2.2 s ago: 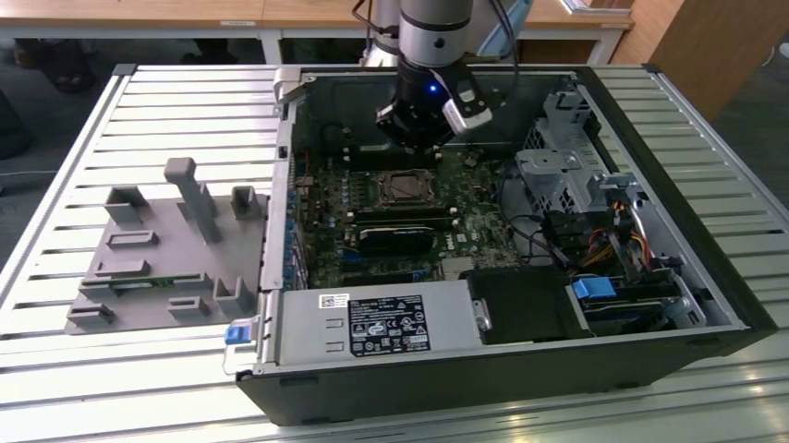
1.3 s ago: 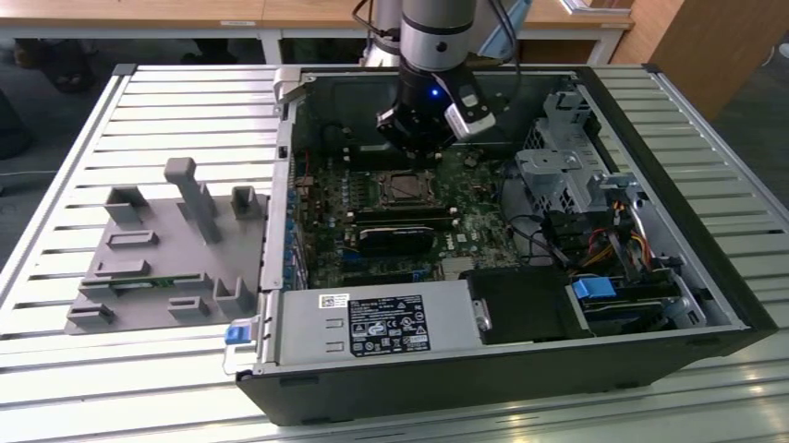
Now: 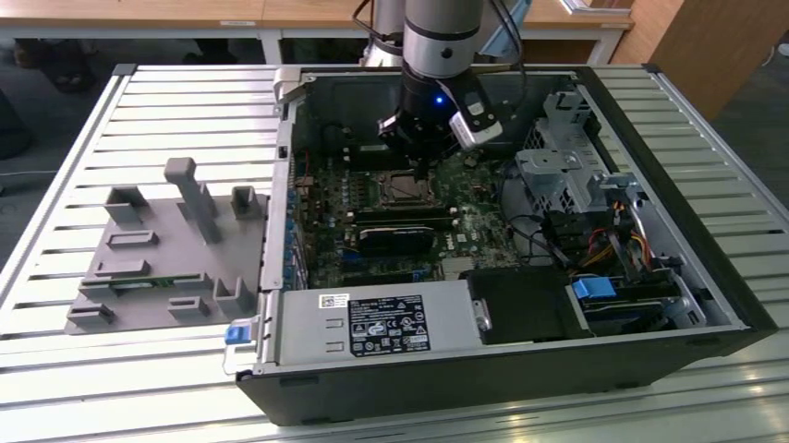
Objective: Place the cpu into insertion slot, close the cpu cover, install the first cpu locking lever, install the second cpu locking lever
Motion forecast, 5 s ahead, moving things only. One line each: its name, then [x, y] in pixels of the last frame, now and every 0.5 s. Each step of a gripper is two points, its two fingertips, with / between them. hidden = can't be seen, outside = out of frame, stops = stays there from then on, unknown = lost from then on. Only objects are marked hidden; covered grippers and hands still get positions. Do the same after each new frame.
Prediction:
metal cpu locking lever: [427, 192] [427, 192] [427, 192] [427, 192] [423, 192] [420, 192] [418, 193] [416, 193] [415, 194] stops
gripper: [422, 178]/[421, 178] [422, 180]/[421, 180] [422, 185]/[422, 185] [422, 189]/[422, 189] [421, 193]/[421, 193] [413, 195]/[413, 195] [407, 197]/[407, 197] [406, 199]/[406, 199] [404, 201]/[404, 201] [401, 201]/[401, 201] [397, 202]/[397, 202]

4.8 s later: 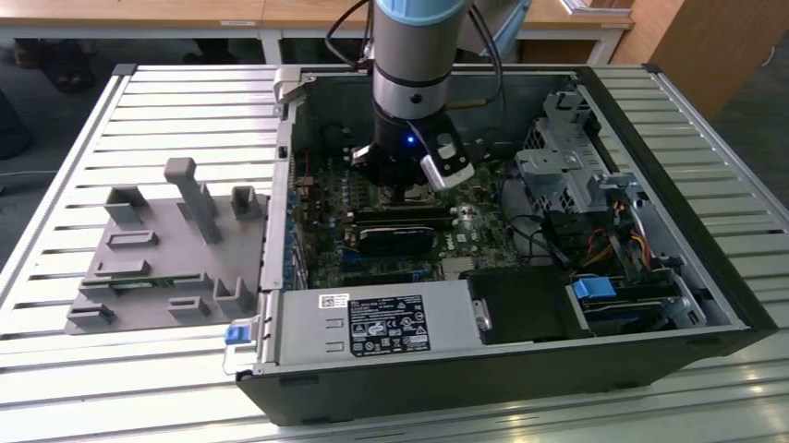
gripper: [398, 201]/[398, 201] [397, 204]/[397, 204] [397, 206]/[396, 206] [395, 207]/[394, 207] [392, 207]/[391, 207] [389, 207]/[389, 207] [388, 207]/[387, 207] [385, 208]/[384, 208] stops

